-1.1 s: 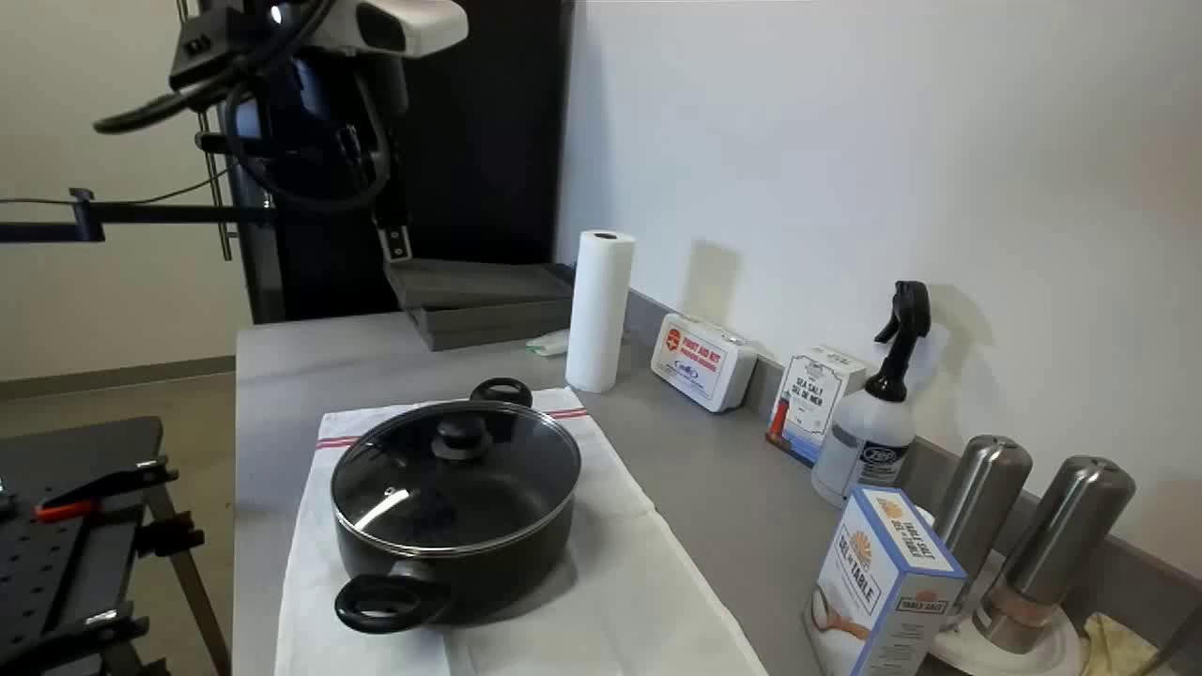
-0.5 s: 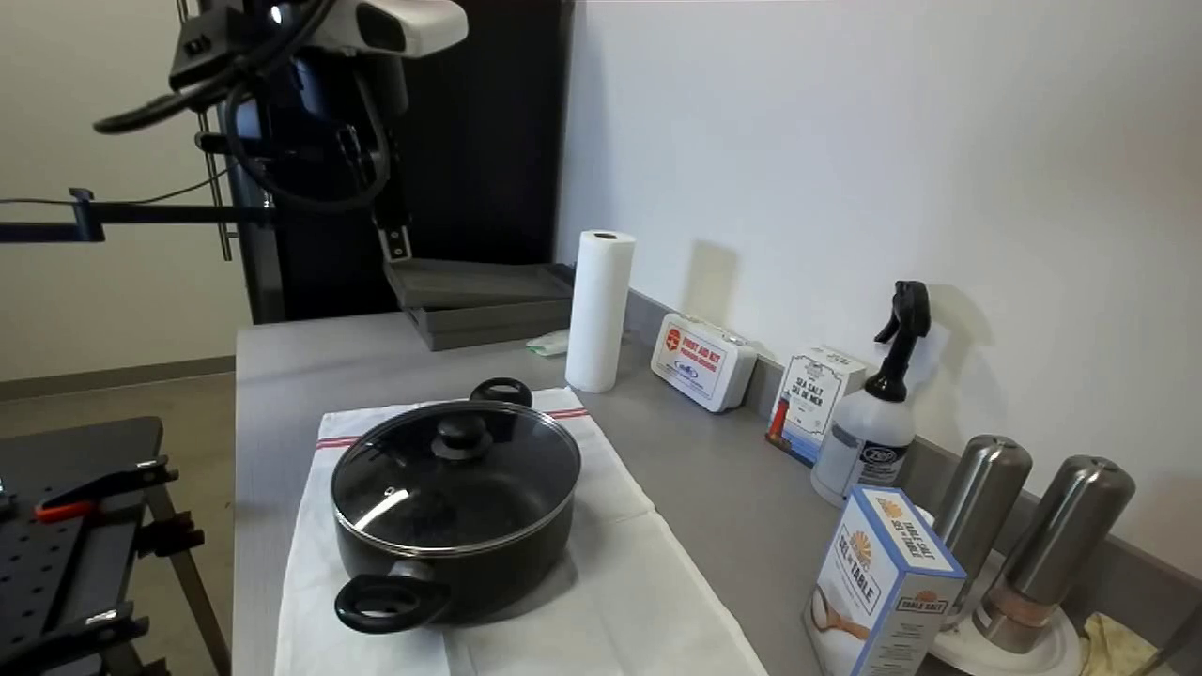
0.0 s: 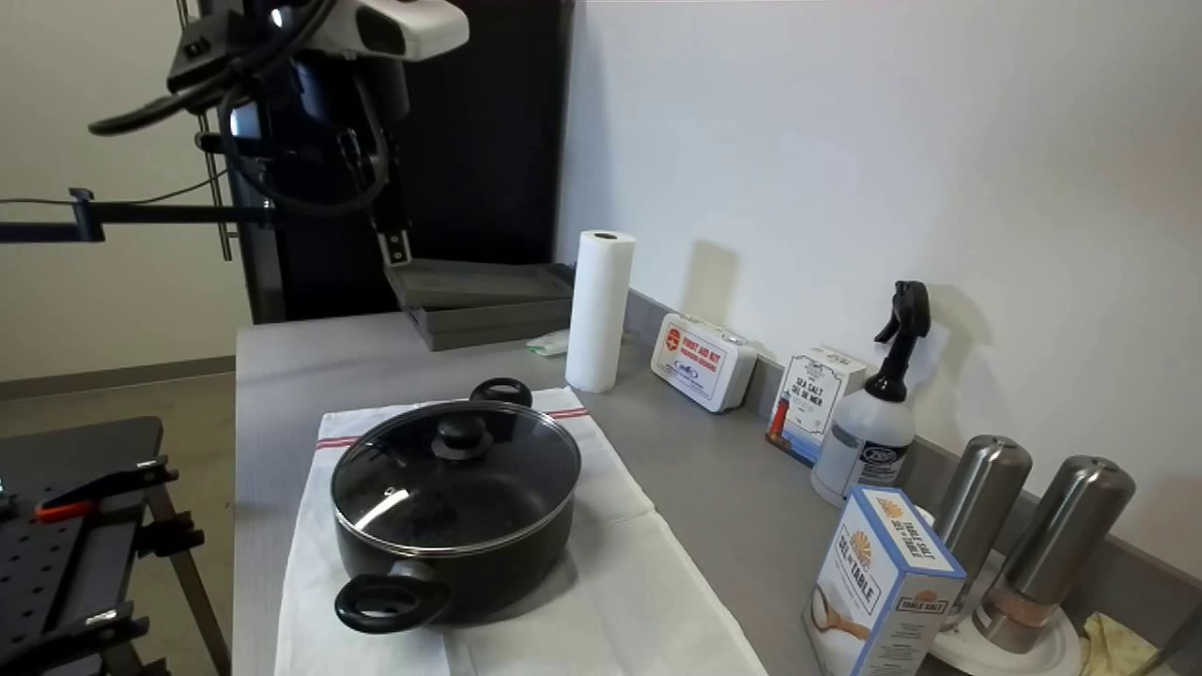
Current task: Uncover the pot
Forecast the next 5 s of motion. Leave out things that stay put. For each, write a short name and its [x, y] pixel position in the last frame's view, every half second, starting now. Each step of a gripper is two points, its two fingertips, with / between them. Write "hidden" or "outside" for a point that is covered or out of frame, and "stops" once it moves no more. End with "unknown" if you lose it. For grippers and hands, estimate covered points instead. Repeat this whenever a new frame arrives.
glass lid with black knob: [456, 473] [456, 473] [456, 473] [456, 473] [456, 473] [454, 475] [449, 475] [454, 452] [436, 417] [397, 392] [383, 392]
gripper: [400, 266]/[384, 221] [417, 331]/[415, 285] [419, 410]/[428, 365] [450, 437]/[458, 393] [464, 453]/[473, 408] [458, 455]/[465, 424] [453, 450]/[458, 427] [459, 424]/[464, 401] [441, 390]/[444, 370] [405, 366]/[400, 352] [373, 360]/[360, 351]

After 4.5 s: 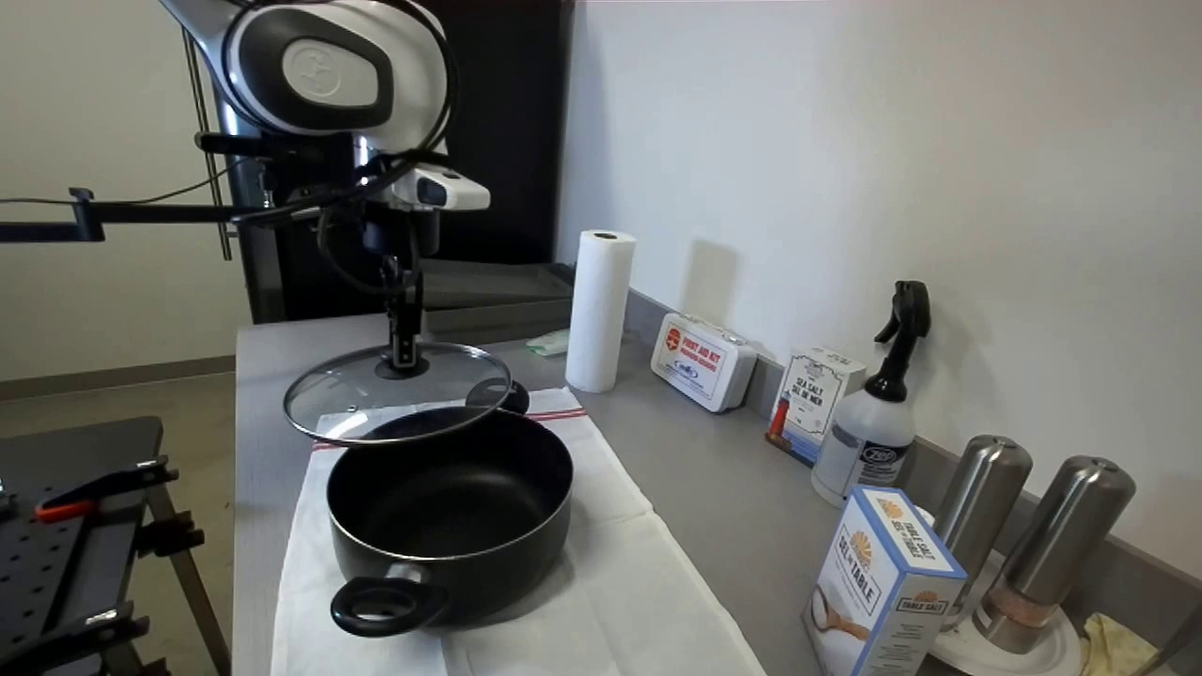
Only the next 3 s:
glass lid with black knob: [398, 392] [384, 392] [370, 392] [358, 393] [367, 405] [377, 418] [385, 428]
gripper: [407, 367]/[402, 353] [375, 359]/[362, 350] [355, 361]/[338, 355] [375, 370]/[356, 363] [396, 407]/[377, 397] [398, 408]/[376, 396] [406, 371]/[368, 356]

